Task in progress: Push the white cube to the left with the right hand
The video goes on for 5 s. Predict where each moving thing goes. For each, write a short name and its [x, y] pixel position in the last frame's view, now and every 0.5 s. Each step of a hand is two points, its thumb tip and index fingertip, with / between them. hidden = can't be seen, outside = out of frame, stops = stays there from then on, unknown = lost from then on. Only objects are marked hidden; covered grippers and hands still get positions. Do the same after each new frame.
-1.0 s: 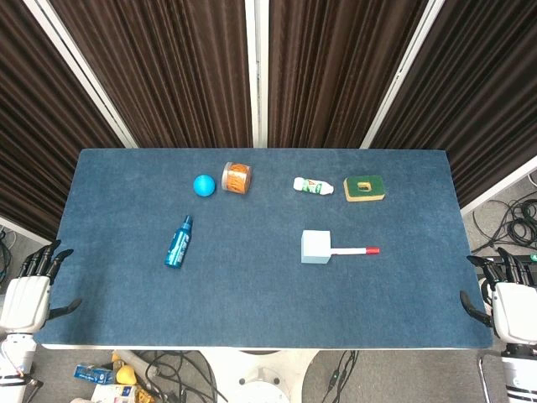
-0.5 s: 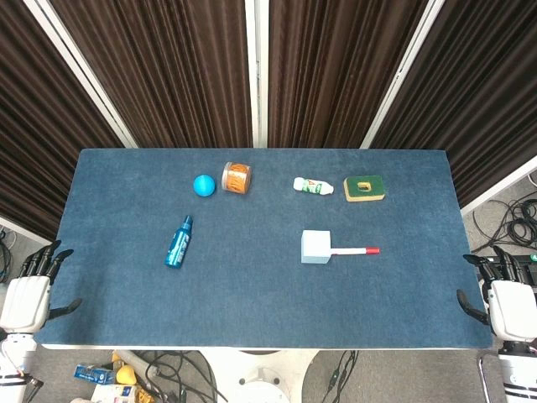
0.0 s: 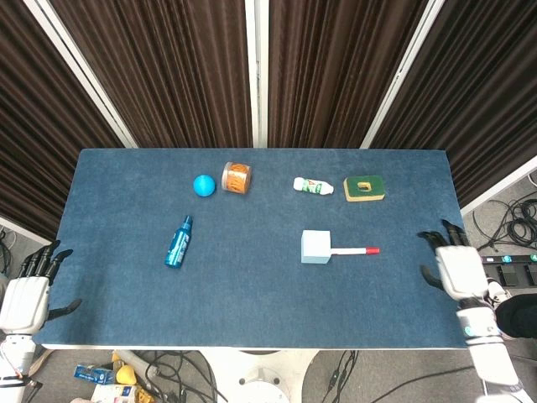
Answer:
white cube: [315, 247] [315, 247] [315, 247] [315, 247] [315, 247] [312, 247] [295, 248] [262, 255] [251, 257] [236, 256] [214, 253]
white marker with red cap: [354, 251] [354, 251] [354, 251] [354, 251] [356, 250] [361, 244] [335, 244] [300, 247] [295, 252] [276, 256] [254, 254]
left robot hand: [81, 301]/[72, 250] [78, 301]/[70, 252] [77, 302]/[67, 253] [75, 303]/[64, 254] [74, 303]/[63, 254] [76, 303]/[65, 254] [75, 305]/[64, 256] [72, 306]/[61, 257] stops
right robot hand: [422, 266]/[418, 234] [370, 259]/[361, 236] [361, 258]/[353, 238] [357, 256]/[352, 240] [360, 254]/[355, 240] [367, 250]/[362, 235] [341, 250]/[333, 233] [306, 253]/[296, 235] [301, 257]/[290, 239] [283, 261]/[271, 243] [260, 259]/[248, 241]

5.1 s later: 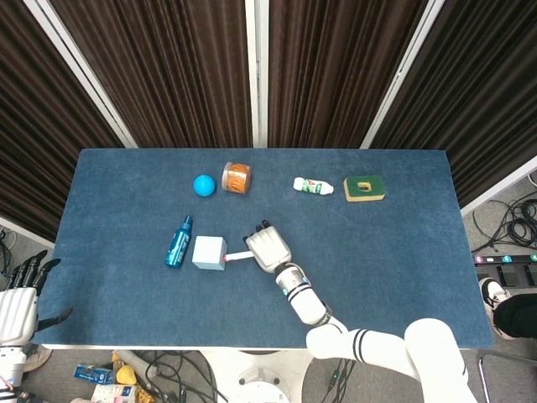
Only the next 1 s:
white marker with red cap: [250, 254] [281, 249] [283, 241]
right robot hand: [256, 259]/[243, 240] [284, 254]/[274, 235] [331, 246]/[317, 210]

